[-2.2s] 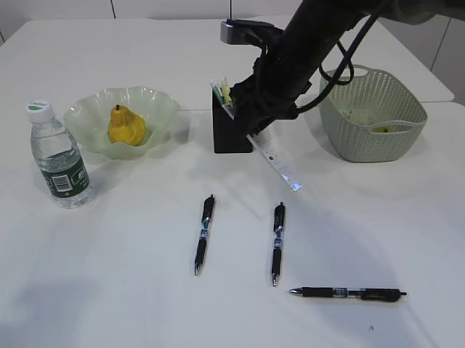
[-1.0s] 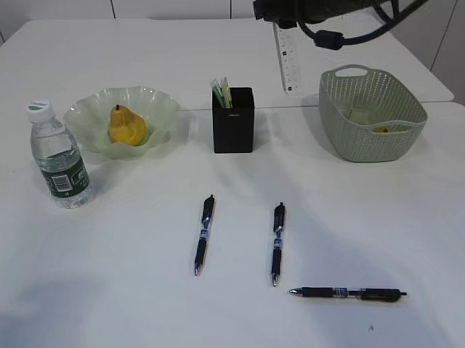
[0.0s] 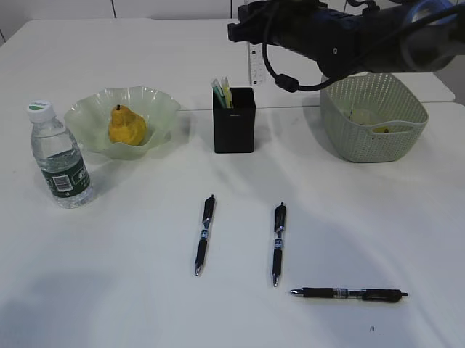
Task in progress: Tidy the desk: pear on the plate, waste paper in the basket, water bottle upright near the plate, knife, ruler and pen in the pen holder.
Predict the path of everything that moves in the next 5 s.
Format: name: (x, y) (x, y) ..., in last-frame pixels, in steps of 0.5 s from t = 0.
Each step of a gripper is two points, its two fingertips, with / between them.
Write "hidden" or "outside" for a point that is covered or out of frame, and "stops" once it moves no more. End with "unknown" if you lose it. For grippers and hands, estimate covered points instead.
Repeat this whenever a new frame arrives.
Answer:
clear plastic ruler: (254, 40) (246, 44) (241, 52) (239, 62) (238, 71) (233, 85) (227, 100) (227, 102) stops
robot's right gripper: (245, 15)/(262, 10) (233, 23)/(250, 18) (227, 37)/(243, 32) (227, 51)/(242, 46) (226, 59)/(240, 53) (225, 59)/(240, 53) (223, 62)/(243, 55) (225, 57)/(245, 51) (237, 25)/(261, 21) (258, 25)/(283, 21) (263, 34)/(290, 37)

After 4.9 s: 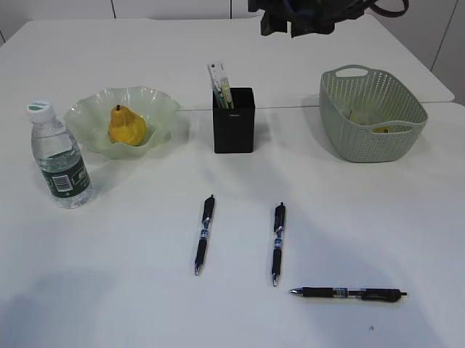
robot's right gripper: (264, 30)/(290, 31) (259, 51)/(286, 55) (264, 73)/(291, 77) (267, 97)/(295, 101) (281, 122)/(311, 126) (275, 135)/(306, 141) (270, 163)/(300, 168) (254, 175)/(285, 176) (288, 207)/(322, 207) (288, 207)/(322, 207) (270, 204)/(303, 210)

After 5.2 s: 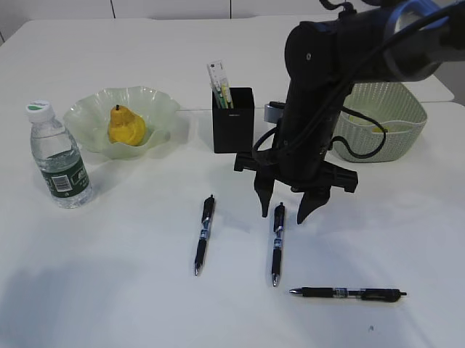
robot's right gripper: (265, 213)/(297, 219) (259, 219)/(289, 224) (261, 228)/(291, 233) (260, 222)/(289, 226) (260, 225)/(289, 230) (261, 226)/(290, 230) (263, 227)/(292, 231) (266, 226)/(294, 230) (267, 225)/(289, 227) (269, 229)/(290, 231) (274, 227)/(284, 228)

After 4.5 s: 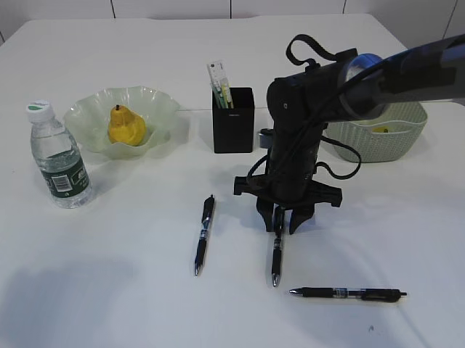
black pen: (278, 244) (279, 243) (278, 234) (268, 201) (258, 142) (253, 94) (257, 60) (262, 45) (257, 50) (245, 56) (233, 62)
robot's right gripper: (269, 229)/(290, 231) (274, 227)/(284, 228) (274, 221)/(283, 221) (266, 195)/(275, 196) (249, 133)/(258, 134) (249, 76)/(258, 75) (252, 39)/(260, 38) (260, 21)/(268, 19) (241, 28)/(248, 26) (227, 21)/(235, 19) (226, 45)/(233, 43)

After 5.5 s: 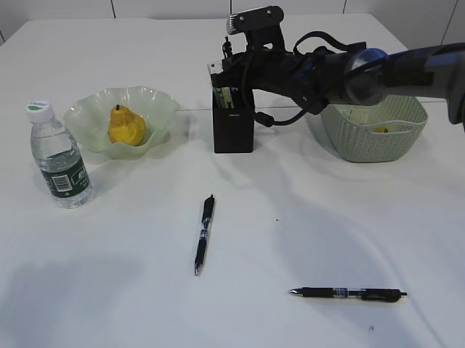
black pen: (233, 82) (235, 85) (235, 100) (235, 109) (235, 109) (235, 109) hidden hidden hidden hidden hidden
robot's right gripper: (226, 65)/(233, 63) (230, 68)/(238, 66) (228, 69)/(243, 64) (250, 39)/(266, 34) (287, 49)/(304, 40) (263, 115)/(281, 107) (239, 140)/(260, 141) (225, 150)/(246, 157) (198, 189)/(219, 193) (197, 200)/(217, 203) (193, 184)/(213, 188)

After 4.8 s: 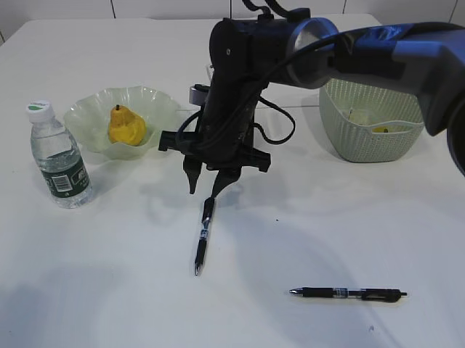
robot's right gripper: (193, 190)/(213, 194) (198, 182)/(222, 185) (178, 174)/(203, 181) (193, 175)/(217, 178) (198, 203)/(222, 204) (197, 211)/(221, 212) (198, 214)/(223, 214) (197, 216)/(221, 216) (199, 227)/(224, 226) (201, 228)/(226, 227) (209, 228)/(217, 228)

